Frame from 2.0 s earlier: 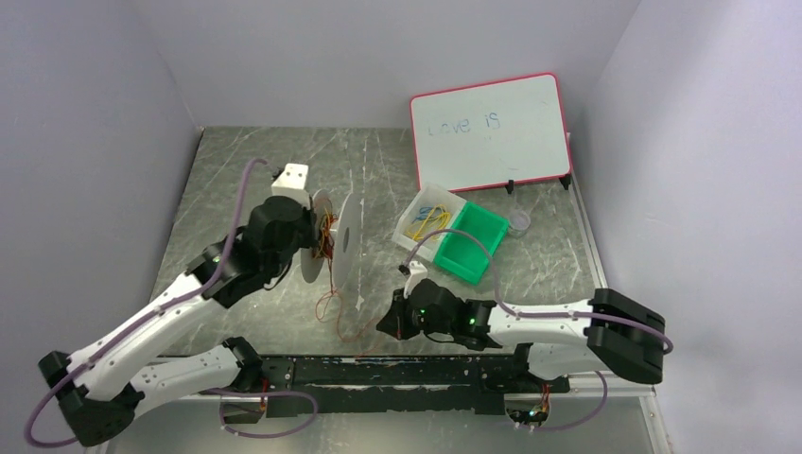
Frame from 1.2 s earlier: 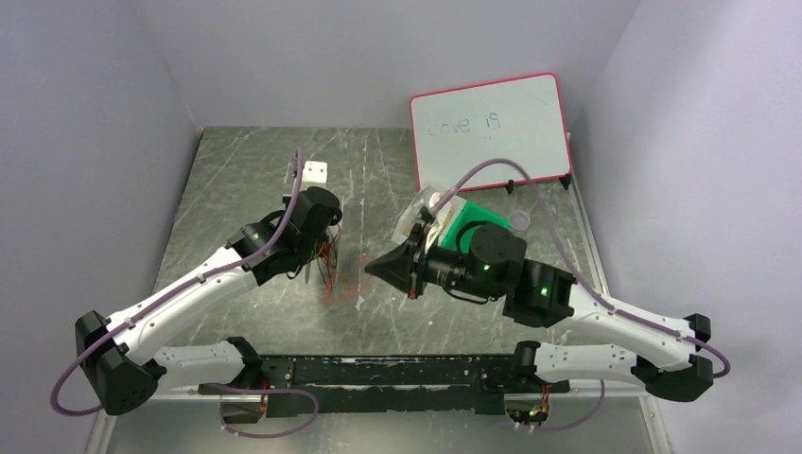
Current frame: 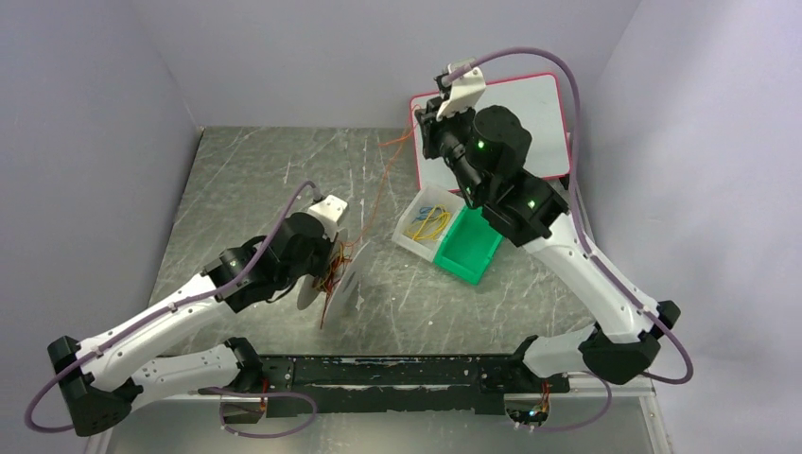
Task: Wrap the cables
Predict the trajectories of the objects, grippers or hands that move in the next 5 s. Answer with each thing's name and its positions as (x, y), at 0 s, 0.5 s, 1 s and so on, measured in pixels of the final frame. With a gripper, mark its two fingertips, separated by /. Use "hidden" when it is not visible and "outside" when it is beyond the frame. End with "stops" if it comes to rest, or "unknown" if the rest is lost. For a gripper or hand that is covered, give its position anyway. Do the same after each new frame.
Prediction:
white cable spool: (332, 278) (335, 283) (333, 271) (337, 248) (331, 210) (326, 195) (326, 198) (327, 224) (327, 244) (332, 254) (339, 266)
thin red-orange cable: (358, 236) (373, 238) (362, 244) (355, 230) (346, 222) (335, 227) (327, 242) (327, 248) (333, 247) (339, 250) (348, 255)
robot's left gripper: (329, 249)/(330, 249) (329, 257)/(330, 257) (322, 245)/(323, 246) (318, 221)/(319, 222) (304, 184)/(305, 185) (302, 173)/(303, 173) (307, 178)/(308, 178) (310, 200)/(311, 200) (319, 216)/(319, 216) (327, 229)/(328, 229) (337, 239)/(338, 240)
robot's right gripper: (419, 109)/(419, 109) (473, 125)/(473, 125) (473, 189)/(473, 189) (452, 224)/(452, 224) (416, 267)/(416, 267) (371, 307)/(371, 307) (325, 327)/(325, 327) (309, 295)/(309, 295) (350, 234)/(350, 234) (370, 206)/(370, 206) (396, 206)/(396, 206)

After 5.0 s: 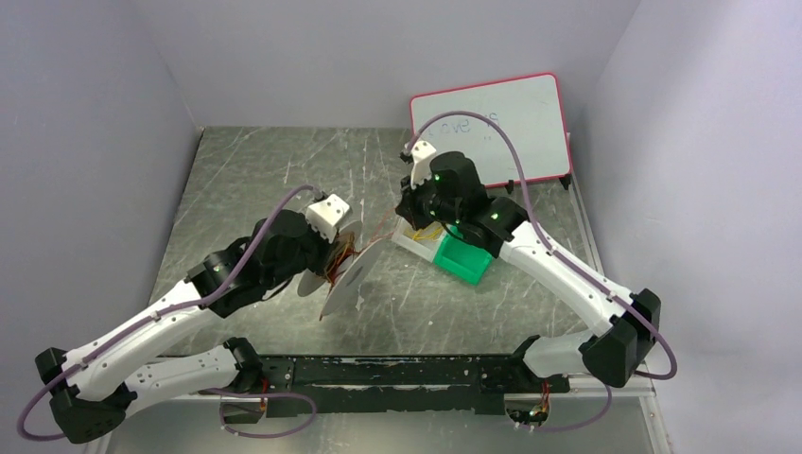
white cable spool: (340, 267) (345, 267) (350, 263) (360, 256) (370, 249) (380, 238) (382, 234) (384, 230) (364, 226) (372, 223) (378, 220)
thin red-orange cable: (348, 256) (352, 260) (356, 261) (363, 258) (370, 254) (377, 245) (378, 244) (380, 240) (364, 237) (373, 234) (380, 231)
robot's left gripper: (337, 241)/(338, 241) (341, 240)/(341, 241) (342, 241)/(342, 241) (344, 227)/(345, 228) (350, 213)/(350, 213) (354, 201)/(354, 201) (352, 199)/(353, 199) (350, 203)/(350, 203) (327, 206)/(328, 205) (336, 211)/(336, 211) (346, 224)/(346, 224)
robot's right gripper: (398, 209)/(398, 209) (404, 239)/(404, 239) (392, 257)/(392, 257) (388, 259)/(388, 259) (391, 273)/(391, 273) (392, 286)/(392, 285) (393, 290)/(393, 290) (389, 267)/(389, 267) (373, 259)/(373, 259) (380, 253)/(380, 253) (393, 237)/(393, 237)

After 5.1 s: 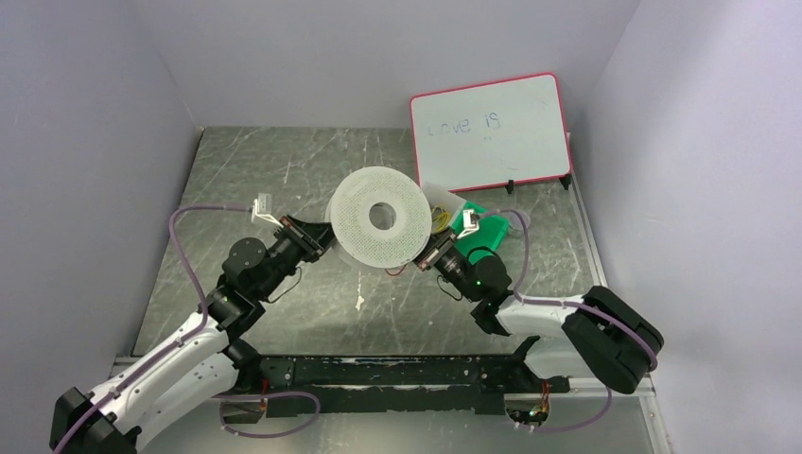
white cable spool: (378, 219) (372, 211) (367, 196) (370, 201) (366, 212) (358, 223) (349, 234) (351, 242) (351, 248) stops
thin red-orange cable: (381, 231) (377, 223) (373, 213) (375, 218) (371, 227) (363, 238) (354, 248) (355, 255) (356, 260) (359, 264) (360, 266)
robot's left gripper: (345, 226)/(345, 225) (342, 225)/(342, 224) (352, 234)/(353, 234) (351, 236)/(352, 236) (351, 247)/(351, 247) (344, 262)/(344, 262) (337, 272)/(338, 272) (340, 281)/(340, 280) (342, 290)/(344, 287) stops
robot's right gripper: (392, 236)/(392, 236) (386, 227)/(386, 227) (380, 222)/(380, 222) (382, 233)/(382, 233) (373, 241)/(373, 241) (355, 249)/(355, 249) (347, 257)/(347, 257) (346, 272)/(347, 273) (349, 282)/(350, 285) (361, 293)/(363, 297) (367, 302)/(369, 306)

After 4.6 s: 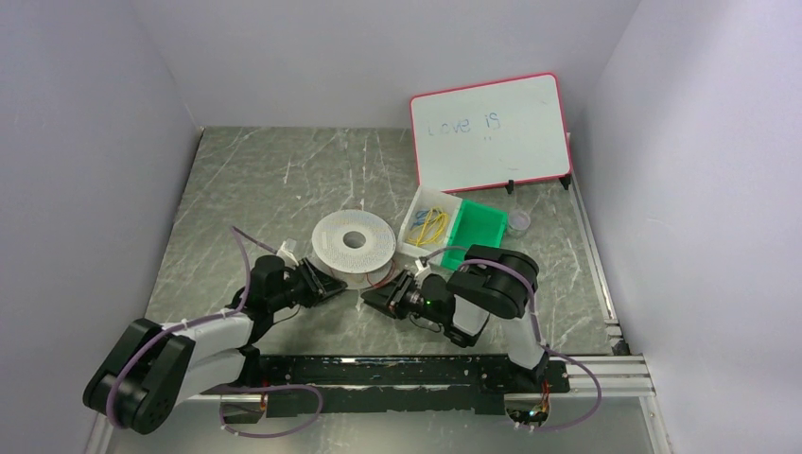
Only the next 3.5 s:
robot's left gripper: (342, 289)/(346, 285) (337, 289)/(344, 282) (331, 295)/(341, 287) (323, 291)/(336, 282) (314, 267)/(333, 258) (284, 220)/(318, 212) (259, 188)/(298, 190) (271, 190)/(308, 197)
robot's right gripper: (363, 296)/(365, 299) (367, 302)/(369, 306) (374, 307)/(377, 311) (380, 288)/(385, 291) (408, 246)/(425, 249) (427, 219)/(464, 223) (464, 201)/(505, 210) (472, 211)/(513, 217)

